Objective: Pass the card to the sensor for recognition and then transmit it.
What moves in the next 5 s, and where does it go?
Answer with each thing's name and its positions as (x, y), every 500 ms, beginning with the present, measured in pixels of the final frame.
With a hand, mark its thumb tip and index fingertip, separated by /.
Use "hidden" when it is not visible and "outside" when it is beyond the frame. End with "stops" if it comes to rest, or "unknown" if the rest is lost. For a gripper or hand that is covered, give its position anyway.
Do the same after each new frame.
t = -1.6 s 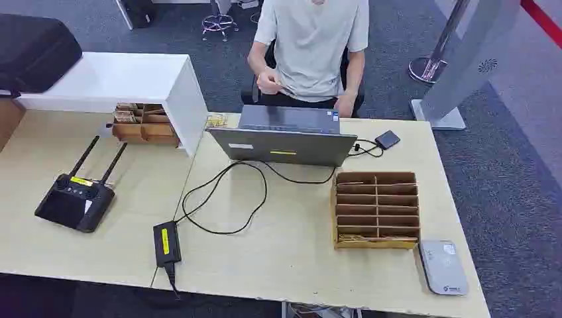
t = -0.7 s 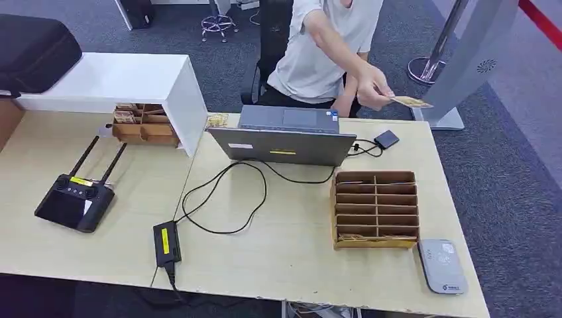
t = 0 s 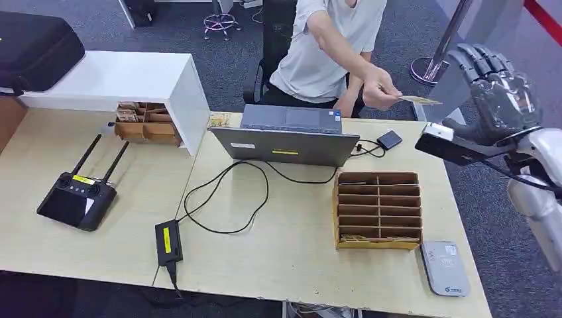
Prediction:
yellow card: (419, 100) (415, 108) (412, 116) (409, 121) (407, 133) (412, 151) (419, 161) (449, 163) (492, 180) (531, 208) (549, 230)
robot hand: (444, 121)/(450, 53) (427, 129)/(430, 63) (410, 141)/(409, 79) (403, 151)/(401, 97) (403, 144)/(400, 119) (407, 142)/(402, 135) (412, 144)/(406, 139) (441, 144)/(436, 139) (476, 157)/(471, 151) (505, 178)/(498, 173) (517, 196)/(511, 189)
human hand on the left: (400, 94)/(398, 100) (398, 102)/(395, 108) (396, 110)/(393, 115) (394, 115)/(392, 120) (390, 125)/(388, 131) (386, 127)/(385, 134) (378, 99)/(383, 104) (329, 79)/(335, 79) (277, 90)/(277, 92) (238, 112)/(231, 118) (238, 105)/(231, 112)

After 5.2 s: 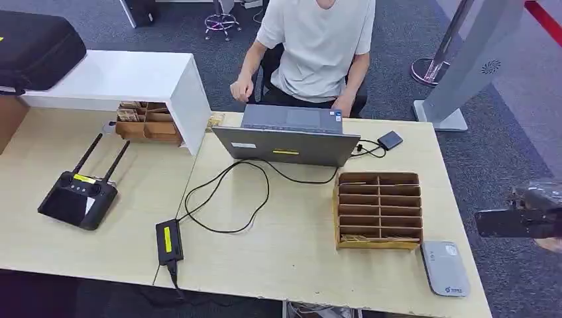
yellow card: (551, 238) (509, 264) (496, 271) (483, 278) (479, 282) (478, 282) (481, 268) (485, 255) hidden hidden hidden
robot hand: (518, 202)/(513, 195) (484, 235)/(478, 229) (472, 242)/(465, 236) (459, 249)/(453, 243) (455, 252)/(449, 247) (454, 252)/(448, 247) (456, 239)/(451, 234) (459, 227)/(453, 220) (460, 174)/(455, 168) (465, 146)/(459, 140) (468, 145)/(463, 138)
human hand on the left: (248, 94)/(243, 101) (250, 106)/(244, 112) (250, 106)/(244, 112) (250, 106)/(244, 112) (250, 106)/(244, 112) (250, 106)/(244, 112) (250, 106)/(244, 112) (249, 106)/(243, 112) (250, 106)/(244, 112) (251, 106)/(245, 112) (256, 105)/(249, 111)

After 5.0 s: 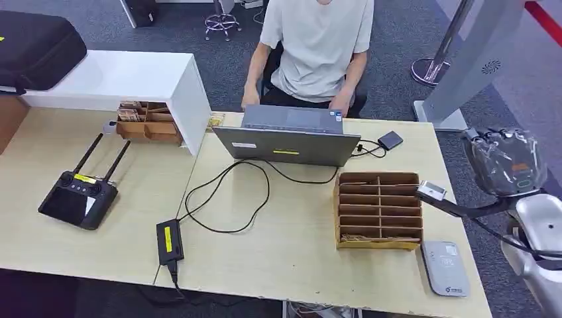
yellow card: hidden hidden hidden hidden (369, 91) (304, 103) (222, 118) (216, 119) (216, 120) stops
robot hand: (468, 145)/(463, 138) (435, 110)/(430, 101) (423, 105)/(419, 95) (418, 105)/(410, 73) (414, 105)/(402, 52) (413, 110)/(398, 55) (413, 117)/(395, 64) (446, 124)/(426, 64) (460, 145)/(436, 80) (442, 196)/(417, 136) (426, 226)/(405, 173)
human hand on the left: (256, 105)/(249, 111) (365, 97)/(378, 105) (413, 133)/(425, 138) (389, 113)/(397, 113) (366, 94)/(369, 88) (304, 96)/(302, 95) (232, 103)/(225, 110) (226, 118)/(216, 124) (224, 119)/(215, 125) (224, 119)/(214, 124) (222, 122)/(211, 129)

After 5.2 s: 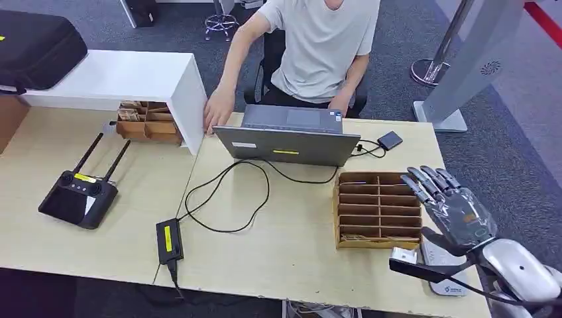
robot hand: (423, 230)/(402, 177) (418, 231)/(397, 177) (392, 224)/(375, 176) (385, 223)/(368, 175) (382, 223)/(366, 175) (400, 177)/(379, 127) (400, 168)/(378, 119) (414, 173)/(390, 123) (427, 168)/(402, 114) (433, 175)/(405, 122) (420, 188)/(389, 140)
human hand on the left: (221, 123)/(210, 133) (224, 121)/(212, 129) (243, 108)/(236, 114) (246, 105)/(240, 112) stops

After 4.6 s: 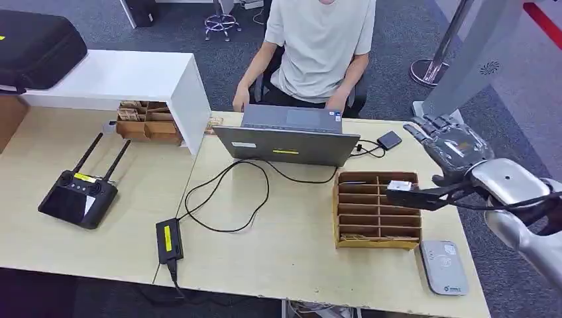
wooden slotted organizer box: (378, 210) (378, 210) (378, 210) (378, 210) (380, 216) (382, 222) stops
robot hand: (434, 178)/(405, 126) (415, 191)/(384, 145) (402, 202)/(371, 159) (398, 208)/(368, 166) (396, 203)/(375, 173) (394, 198)/(381, 180) (393, 196)/(385, 184) (398, 198)/(383, 169) (409, 197)/(384, 148) (425, 199)/(397, 145) (447, 210)/(416, 154)

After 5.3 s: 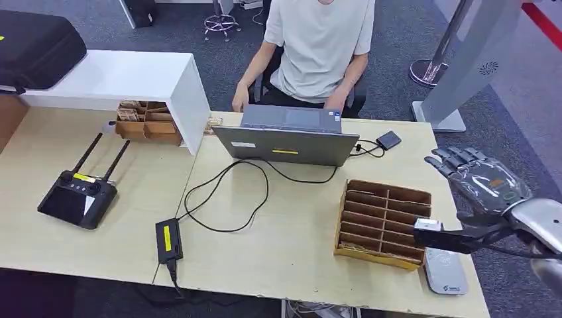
robot hand: (458, 216)/(426, 158) (456, 219)/(422, 163) (448, 219)/(415, 167) (419, 223)/(388, 174) (405, 221)/(375, 176) (401, 217)/(374, 171) (409, 215)/(382, 168) (410, 212)/(385, 166) (400, 196)/(389, 178) (392, 189)/(384, 176) (390, 192)/(374, 170)

